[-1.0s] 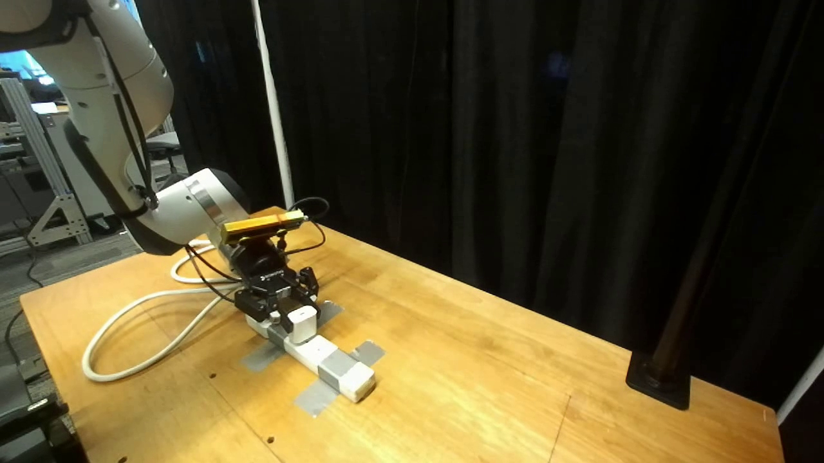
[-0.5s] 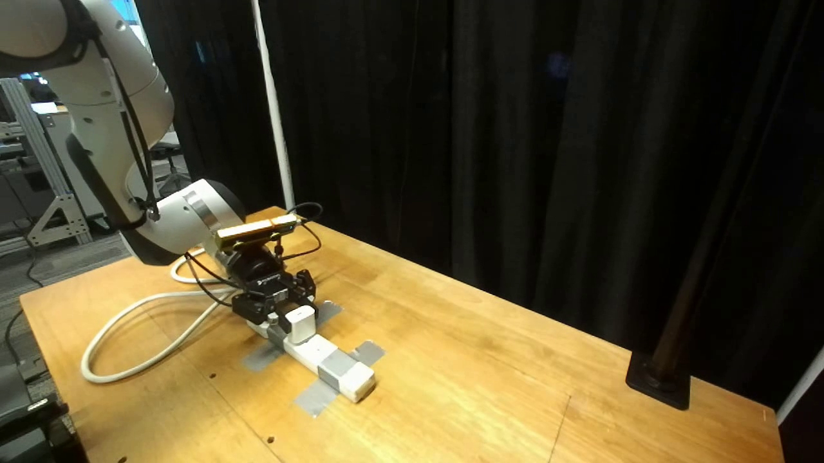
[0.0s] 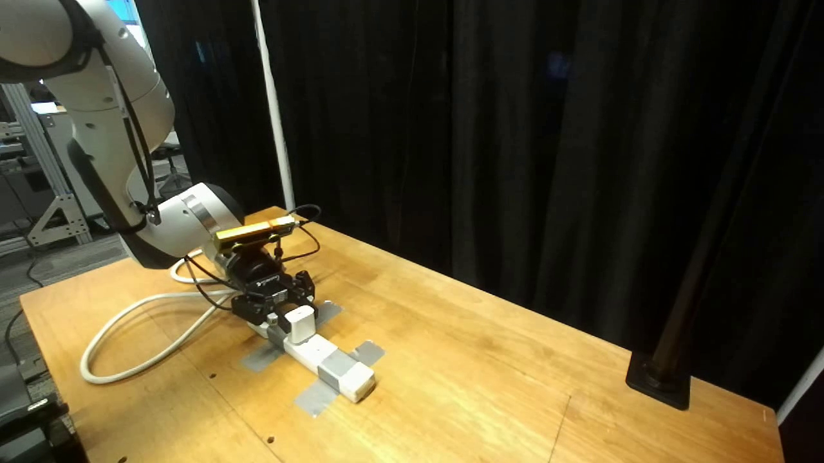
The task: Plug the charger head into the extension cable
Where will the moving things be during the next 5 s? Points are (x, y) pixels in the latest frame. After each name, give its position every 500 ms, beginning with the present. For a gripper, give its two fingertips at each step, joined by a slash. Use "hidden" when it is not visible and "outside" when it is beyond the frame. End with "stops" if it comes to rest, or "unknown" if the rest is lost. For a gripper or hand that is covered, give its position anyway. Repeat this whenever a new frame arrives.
gripper: (316, 314)/(292, 326) (314, 321)/(281, 336) (314, 326)/(263, 347) (318, 300)/(266, 320) (320, 247)/(269, 262) (290, 261)/(238, 275) (231, 276)/(162, 291) (200, 263)/(171, 268) (223, 258)/(216, 260) (210, 268)/(204, 269) (218, 266)/(212, 266)

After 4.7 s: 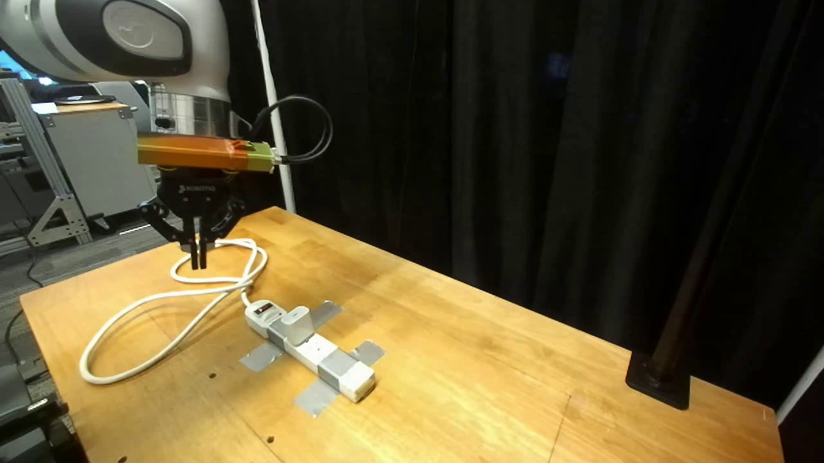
gripper: (203, 268)/(197, 268) (231, 267)/(225, 267) (265, 276)/(260, 277) (282, 301)/(276, 303) (284, 314)/(279, 315) (293, 311)/(287, 313) (299, 317)/(293, 319) stops

